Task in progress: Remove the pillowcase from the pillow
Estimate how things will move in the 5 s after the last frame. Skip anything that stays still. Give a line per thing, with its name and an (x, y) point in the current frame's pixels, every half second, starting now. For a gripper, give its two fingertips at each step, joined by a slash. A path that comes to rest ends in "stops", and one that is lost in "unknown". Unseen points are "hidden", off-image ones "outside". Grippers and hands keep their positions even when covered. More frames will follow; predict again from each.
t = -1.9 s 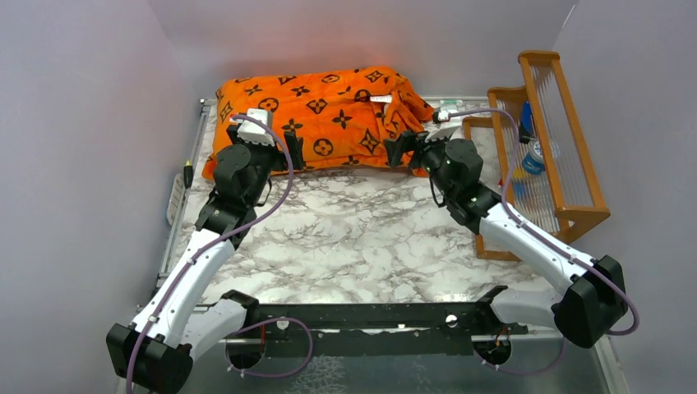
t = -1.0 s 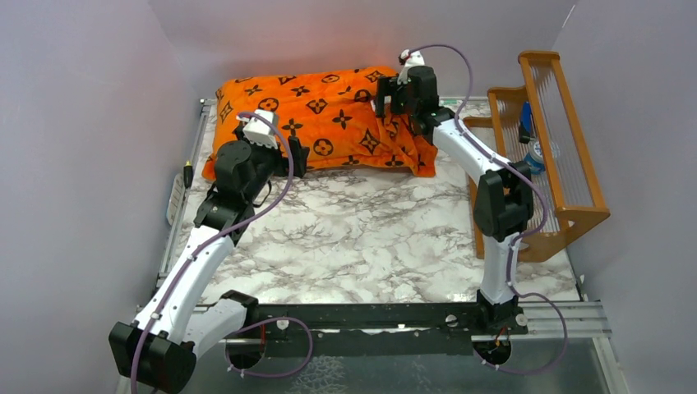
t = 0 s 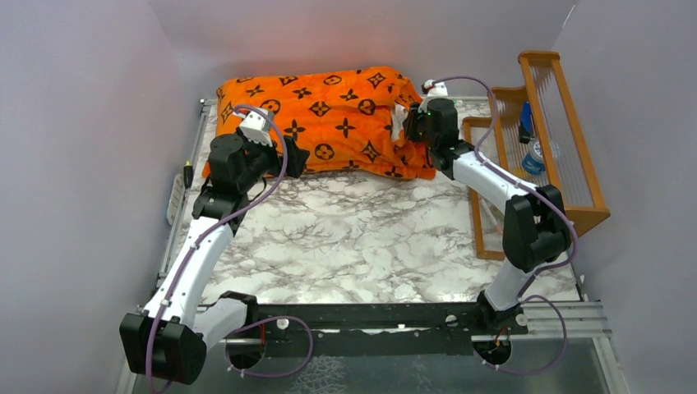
orange patterned pillowcase: (318, 123) (318, 123) (318, 130) (320, 133) stops
robot's left gripper: (280, 144)/(310, 152) (292, 143)/(320, 153) (343, 148)/(372, 157) (365, 141)/(393, 151) (356, 141)/(385, 150) (316, 126)/(346, 131) (335, 141)/(335, 141) (356, 154)/(356, 154) (356, 162)/(356, 162) (342, 160)/(342, 160) (343, 157)/(343, 157)
robot's right gripper: (406, 122)/(413, 122) (408, 128)/(408, 128) (387, 148)/(387, 148) (394, 162)/(395, 162) (399, 164)/(399, 164) (407, 167)/(407, 167) (389, 180)/(411, 177) (366, 152)/(394, 146) (350, 175)/(372, 170) (372, 189)/(388, 208) (387, 176)/(401, 196)

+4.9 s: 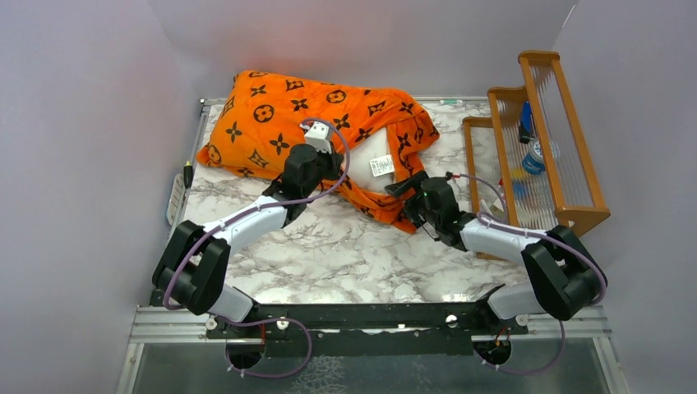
orange patterned pillowcase: (319, 138) (319, 138) (319, 138) (318, 138) (313, 137) (307, 136) (302, 137) (301, 137) (301, 138) stops
white pillow: (314, 134) (314, 134) (314, 134) (314, 134) (310, 134) (305, 133) (301, 133) (298, 134) (298, 135) stops
robot's left gripper: (342, 156)/(342, 156) (344, 160)/(344, 160) (342, 164)/(342, 164) (356, 177)/(356, 177) (357, 178)/(357, 178) (357, 172)/(359, 173) (361, 133)/(385, 150) (380, 147)/(399, 157) (351, 139)/(376, 148) (325, 136)/(350, 140) (341, 147)/(365, 154)
robot's right gripper: (389, 186)/(402, 207) (392, 176)/(405, 190) (416, 182)/(431, 204) (401, 167)/(422, 185) (371, 171)/(385, 176) (366, 171)/(368, 172) (361, 165)/(361, 165) stops

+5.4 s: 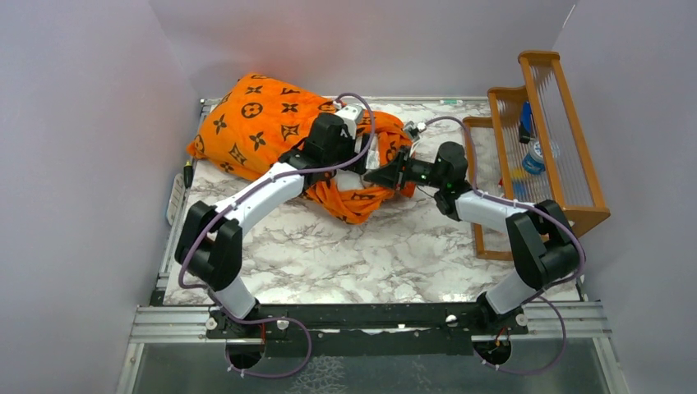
orange patterned pillowcase: (301, 146) (302, 146) (310, 143) (312, 135) (307, 127) (303, 136) (306, 148) (305, 153) (303, 145) (307, 137) (302, 177)
white pillow: (298, 143) (300, 143) (306, 139) (306, 130) (300, 124) (299, 135) (300, 145) (298, 147) (300, 142) (305, 139) (317, 162)
robot's left gripper: (345, 154)/(369, 163) (356, 167)/(357, 168) (364, 143)/(364, 144) (359, 103)/(360, 103) (292, 89)/(292, 89) (290, 111)/(290, 111) (289, 113)/(290, 113) (289, 113)/(289, 113) (289, 117)/(290, 117) (291, 120)/(291, 121) (333, 137)/(333, 138)
robot's right gripper: (364, 176)/(365, 175) (374, 181)/(375, 181) (375, 180)/(376, 180) (349, 184)/(350, 183) (374, 146)/(374, 146) (362, 136)/(379, 133) (373, 150)/(385, 129) (369, 135)/(384, 114) (374, 96)/(375, 96) (386, 68)/(387, 67) (352, 98)/(354, 97)

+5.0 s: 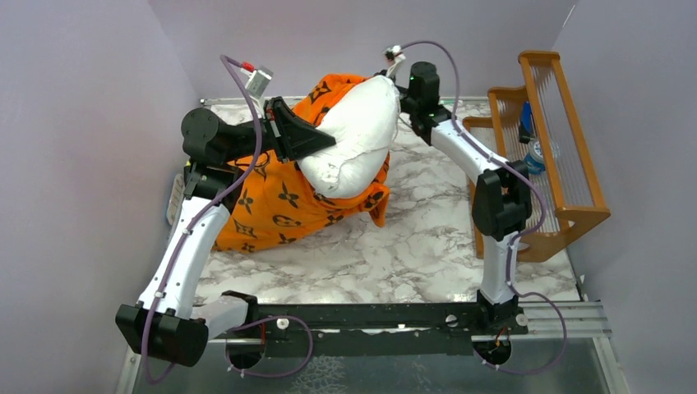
orange patterned pillowcase: (302, 180) (309, 179) (323, 167) (322, 152) (279, 144) (281, 145) (282, 146) (283, 145) (281, 145) (288, 145) (302, 146)
white pillow: (318, 163) (324, 159) (334, 147) (328, 137) (301, 136) (304, 140) (307, 141) (307, 140) (303, 139) (311, 137) (327, 135)
robot's left gripper: (335, 138)/(335, 139) (335, 118)/(336, 119) (331, 107)/(332, 108) (311, 97)/(312, 98) (330, 119)/(331, 119) (340, 120)/(341, 120) (353, 127)/(354, 127) (349, 128)/(350, 129) (349, 133)/(350, 133) (340, 130)/(355, 137) (299, 118)/(330, 123)
robot's right gripper: (349, 101)/(351, 100) (347, 140)/(369, 132) (402, 100)/(434, 104) (394, 132)/(421, 137) (391, 108)/(404, 123) (378, 122)/(377, 150) (362, 133)/(362, 163) (374, 134)/(374, 164) (362, 125)/(365, 149) (365, 134)/(366, 135) (386, 129)/(386, 130)

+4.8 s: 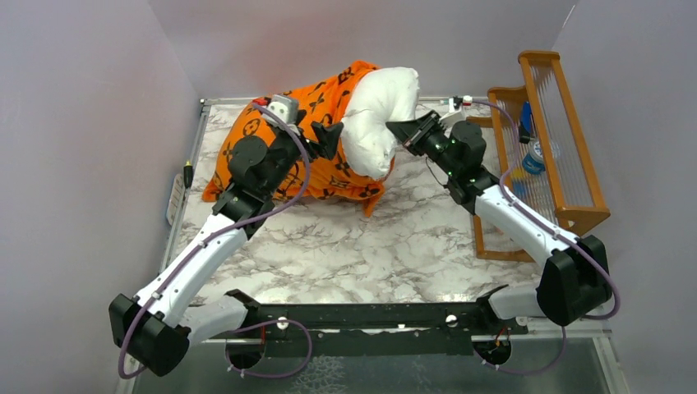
orange patterned pillowcase: (300, 146) (305, 147) (305, 147) (305, 147) (313, 149) (333, 150) (346, 152) (343, 152) (339, 152) (340, 152) (342, 146)
white pillow: (326, 134) (329, 137) (328, 137) (328, 138) (339, 138) (366, 137) (383, 136) (383, 134) (380, 132) (383, 127) (373, 115)
robot's left gripper: (309, 112)/(343, 124) (310, 122)/(339, 128) (312, 96)/(339, 107) (321, 108)/(346, 116) (313, 121)/(338, 124) (303, 136)/(330, 137) (300, 144)/(327, 144) (286, 149)/(312, 147) (281, 152)/(305, 147) (288, 145)/(313, 143) (290, 123)/(320, 133)
robot's right gripper: (387, 125)/(388, 125) (385, 134)/(386, 135) (384, 136)/(385, 136) (383, 137)/(384, 137) (389, 141)/(390, 141) (429, 132)/(430, 133) (447, 128)/(447, 128) (452, 124)/(452, 124) (453, 124)/(453, 124) (453, 118)/(453, 118) (419, 103)/(419, 103)

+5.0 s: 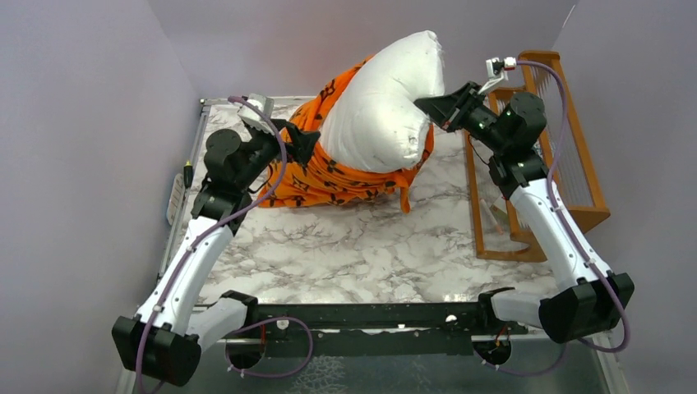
orange patterned pillowcase: (342, 146) (326, 136) (318, 125) (325, 118) (335, 133) (341, 136) (345, 140) (335, 130) stops
white pillow: (372, 114) (348, 102) (339, 96) (346, 90) (359, 93) (365, 99) (374, 99) (365, 102) (361, 106) stops
robot's left gripper: (290, 122)/(321, 133) (329, 147)/(355, 169) (330, 142)/(362, 154) (298, 161)/(331, 161) (290, 163)/(321, 160) (287, 160)/(317, 160) (332, 153)/(358, 181) (371, 145)/(397, 174) (334, 135)/(371, 156) (336, 123)/(366, 152) (360, 120)/(382, 156)
robot's right gripper: (417, 102)/(418, 102) (380, 89)/(381, 89) (377, 87)/(378, 87) (389, 68)/(390, 68) (403, 77)/(404, 77) (407, 89)/(408, 89) (417, 85)/(418, 85) (406, 94)/(407, 94) (402, 101)/(403, 101) stops

